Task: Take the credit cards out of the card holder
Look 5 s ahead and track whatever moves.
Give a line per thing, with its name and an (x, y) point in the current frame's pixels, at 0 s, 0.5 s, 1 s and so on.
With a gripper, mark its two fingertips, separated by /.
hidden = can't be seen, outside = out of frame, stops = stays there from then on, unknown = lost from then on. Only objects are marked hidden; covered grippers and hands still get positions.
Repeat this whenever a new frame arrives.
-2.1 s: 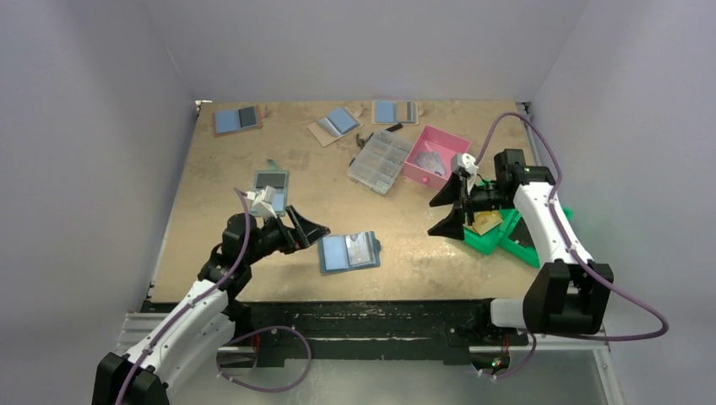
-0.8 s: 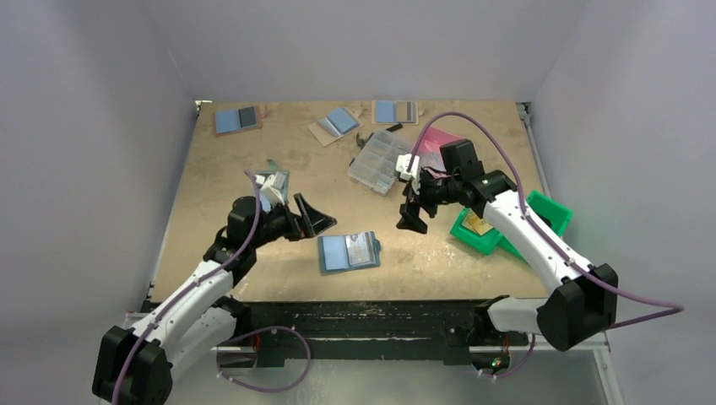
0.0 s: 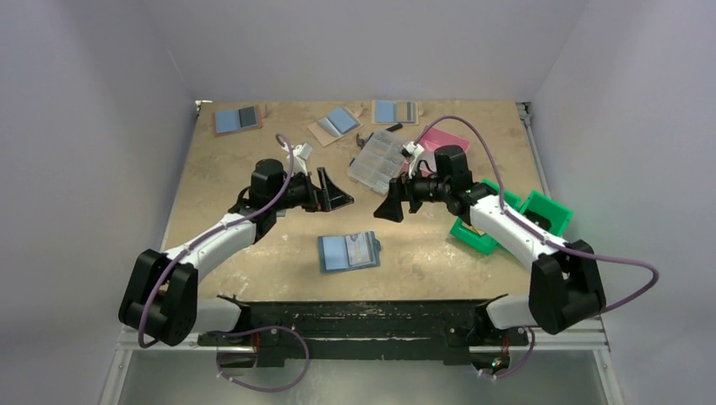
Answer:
robot's left gripper: (335, 198)/(352, 199) (333, 214)/(348, 213) (335, 228)/(348, 226) (336, 236)/(347, 232) (339, 241)/(349, 236) (341, 246)/(351, 241) (345, 244)/(353, 240) (347, 247)/(353, 243) (349, 246)/(349, 246) (344, 250)/(345, 249) (344, 253)/(344, 253)
robot's right gripper: (374, 213)/(389, 199) (364, 221)/(370, 217) (361, 231)/(362, 230) (361, 242)/(362, 241) (363, 242)/(364, 241) (362, 240)/(363, 240) (362, 240)/(363, 239) (362, 240)/(363, 239) (361, 240)/(362, 239) (365, 242)/(368, 239) (366, 248)/(367, 245)

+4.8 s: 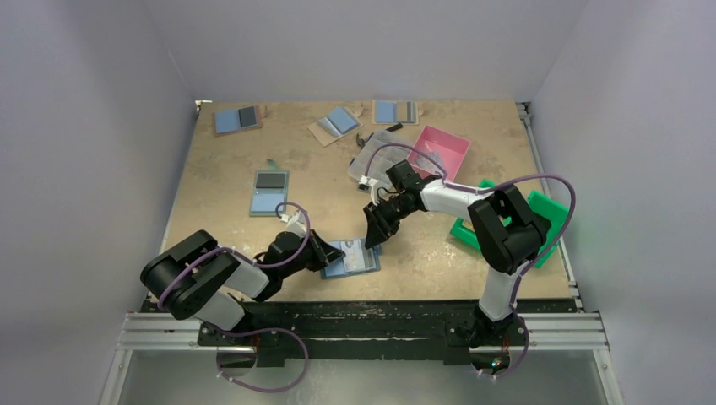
silver credit card: (355, 256) (355, 258) (357, 260) (357, 260) (357, 260) (348, 259) (336, 254) (337, 253) (345, 252) (359, 257) (364, 261)
robot's left gripper: (343, 252)/(344, 252) (344, 255)/(345, 254) (346, 257)/(348, 256) (347, 257)/(352, 254) (349, 257)/(350, 256) (340, 255)/(340, 255) (329, 250)/(330, 249) (331, 248)/(332, 248) (339, 247)/(340, 247) (350, 252)/(351, 252) (359, 260)/(360, 261)
robot's right gripper: (366, 246)/(368, 243) (365, 247)/(366, 246) (365, 250)/(366, 249) (365, 249)/(365, 249) (364, 249)/(365, 249) (364, 249)/(365, 248) (366, 252)/(368, 248) (372, 250)/(370, 238) (381, 249)/(376, 233) stops

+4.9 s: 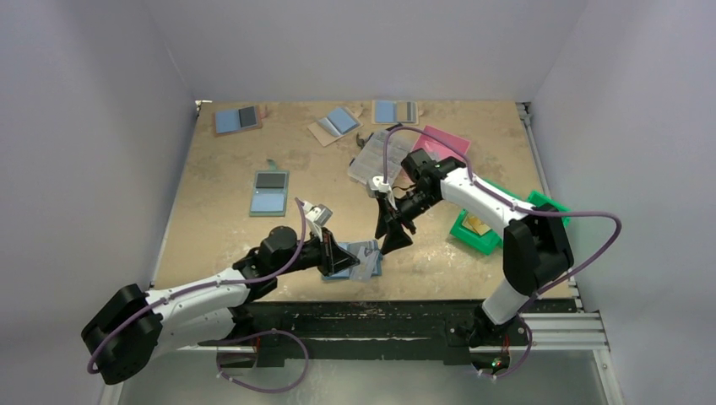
silver credit card: (364, 261) (365, 263) (366, 264) (381, 247) (421, 205) (438, 185) (447, 175) (458, 170) (459, 169) (462, 147) (437, 157)
robot's left gripper: (358, 259)/(359, 260) (363, 260)/(364, 260) (360, 257)/(363, 259) (328, 232)/(352, 240) (309, 201)/(343, 210) (290, 192)/(324, 203) (275, 201)/(308, 209) stops
robot's right gripper: (381, 252)/(376, 237) (377, 259)/(372, 248) (372, 258)/(372, 258) (386, 241)/(386, 241) (430, 200)/(430, 200) (447, 186)/(447, 186) (455, 172)/(455, 172) (467, 170)/(467, 169) (467, 169)/(467, 169) (469, 147)/(470, 146) (441, 149)/(444, 148)

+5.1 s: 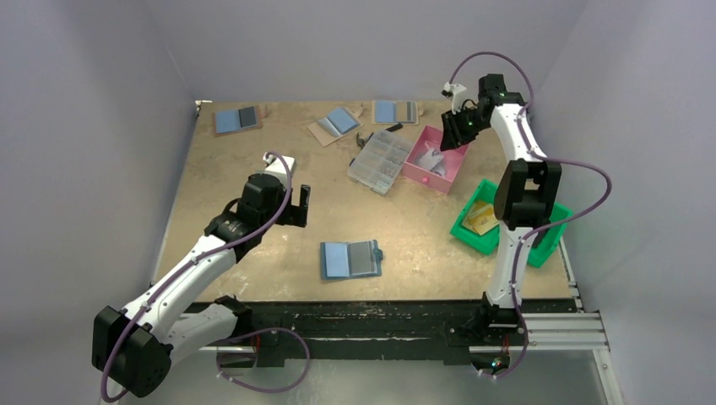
robot's left gripper: (273, 200)/(306, 208) (274, 201)/(307, 208) (288, 203)/(319, 210) (324, 223)/(343, 223) (344, 246)/(366, 249) (354, 256)/(378, 260) (352, 259)/(373, 264) (351, 259)/(371, 263) (349, 259)/(371, 262) (337, 259)/(358, 261) (333, 253)/(350, 254)
robot's right gripper: (442, 149)/(448, 145) (454, 138)/(468, 131) (441, 170)/(458, 153) (426, 202)/(435, 177) (411, 214)/(417, 191) (405, 215)/(412, 193) stops

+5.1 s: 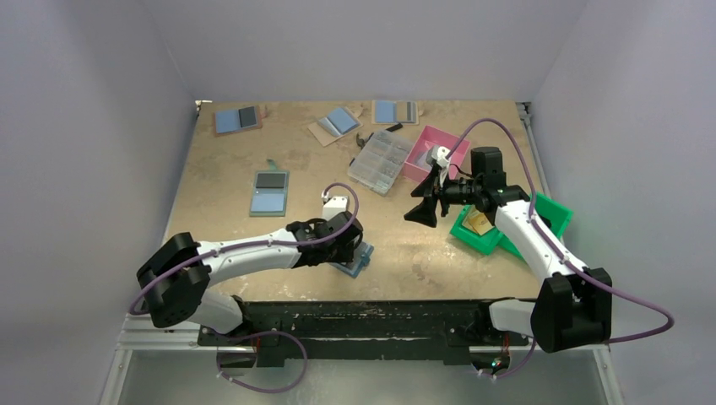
blue card holder: (343, 251) (341, 245) (337, 239) (335, 233) (333, 227) (331, 220) (329, 214) (327, 205) (326, 201) stops
robot's left gripper: (333, 250)/(349, 252) (334, 246)/(343, 247) (328, 238)/(335, 240) (329, 233)/(333, 234) (326, 220)/(329, 221) (325, 217)/(328, 218) (322, 207)/(323, 207) (323, 202)/(324, 203) (321, 196)/(322, 197) (319, 193)/(320, 193) (305, 190)/(317, 192)
robot's right gripper: (404, 216)/(411, 194) (404, 216)/(411, 194) (404, 216)/(411, 195) (404, 216)/(411, 195) (404, 217)/(410, 195) (404, 219)/(410, 197) (404, 220)/(410, 198) (404, 221)/(410, 199) (387, 230)/(389, 202) (361, 209)/(360, 183) (356, 209)/(353, 185)

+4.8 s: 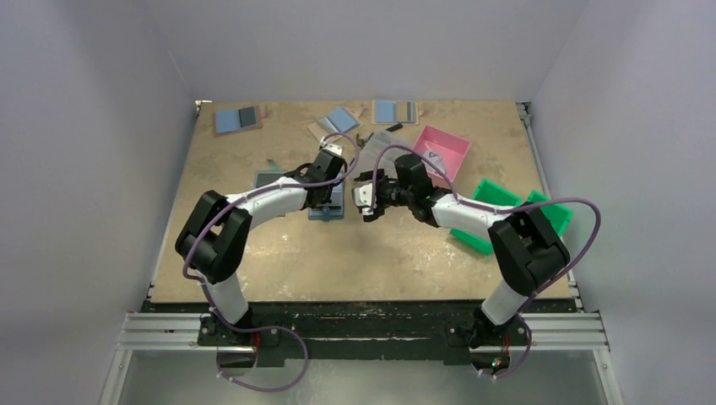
blue card holder: (327, 196) (327, 196) (327, 196) (327, 196) (327, 196) (324, 197) (329, 212) (341, 236) (344, 239) (346, 243) (347, 245)
robot's left gripper: (316, 192)/(319, 193) (293, 198)/(308, 196) (287, 203)/(303, 199) (283, 206)/(300, 201) (283, 205)/(299, 200) (286, 209)/(305, 205) (294, 202)/(315, 203) (309, 219)/(329, 225) (327, 229)/(344, 236) (330, 231)/(343, 237) (333, 234)/(341, 237)
robot's right gripper: (356, 205)/(354, 180) (345, 219)/(342, 198) (341, 211)/(339, 194) (340, 210)/(338, 194) (339, 202)/(338, 193) (333, 196)/(333, 195) (334, 201)/(334, 200) (348, 223)/(348, 222) (352, 230)/(352, 230) stops

